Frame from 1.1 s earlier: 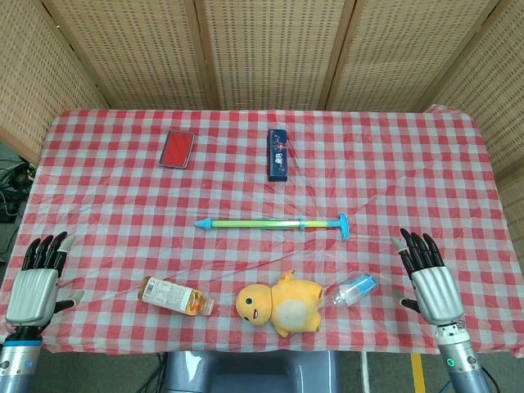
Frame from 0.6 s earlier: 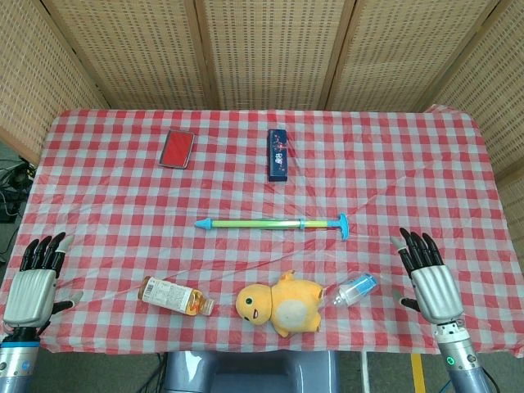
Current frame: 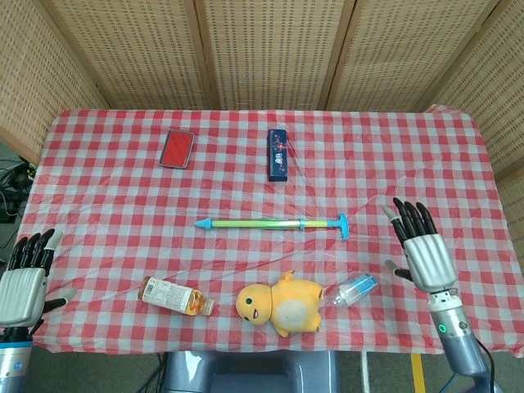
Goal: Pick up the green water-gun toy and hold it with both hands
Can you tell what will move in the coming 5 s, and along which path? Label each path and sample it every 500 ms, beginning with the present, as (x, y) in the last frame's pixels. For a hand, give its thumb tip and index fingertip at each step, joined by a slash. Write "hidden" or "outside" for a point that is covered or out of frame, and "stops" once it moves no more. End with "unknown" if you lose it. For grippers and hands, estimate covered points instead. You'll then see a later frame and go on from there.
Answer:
green and blue water-gun toy: (273, 224) (273, 224) (273, 224) (273, 224) (273, 224) (272, 229) (268, 222) (263, 210) (259, 201) (256, 195) (255, 194)
left robot hand: (75, 291)/(61, 233) (73, 287)/(60, 229) (73, 285)/(61, 228) (73, 285)/(61, 227) (75, 284)/(62, 226) (76, 280)/(62, 223) (73, 268)/(58, 209) (80, 245)/(69, 189) (96, 220)/(91, 170) (128, 201)/(124, 180) (151, 205)/(151, 180)
right robot hand: (386, 262)/(383, 207) (348, 229)/(343, 194) (330, 226)/(327, 208) (334, 228)/(332, 215) (336, 230)/(334, 217) (336, 225)/(333, 212) (334, 210)/(331, 197) (330, 200)/(328, 187) (326, 196)/(324, 183) (323, 191)/(322, 178) (324, 192)/(323, 178)

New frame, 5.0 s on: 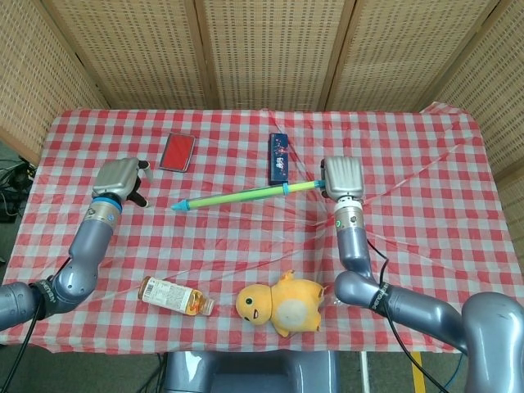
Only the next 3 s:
left robot hand: (151, 205)/(151, 180) (163, 212)/(165, 191) (178, 213)/(180, 194) (185, 211)/(187, 195) (174, 213)/(176, 196) (150, 214)/(151, 198) (139, 214)/(140, 198)
right robot hand: (324, 192)/(323, 178) (323, 194)/(323, 180) (322, 196)/(321, 182) (326, 197)/(325, 183) (342, 196)/(341, 182) (360, 195)/(360, 181) (372, 195)/(372, 181)

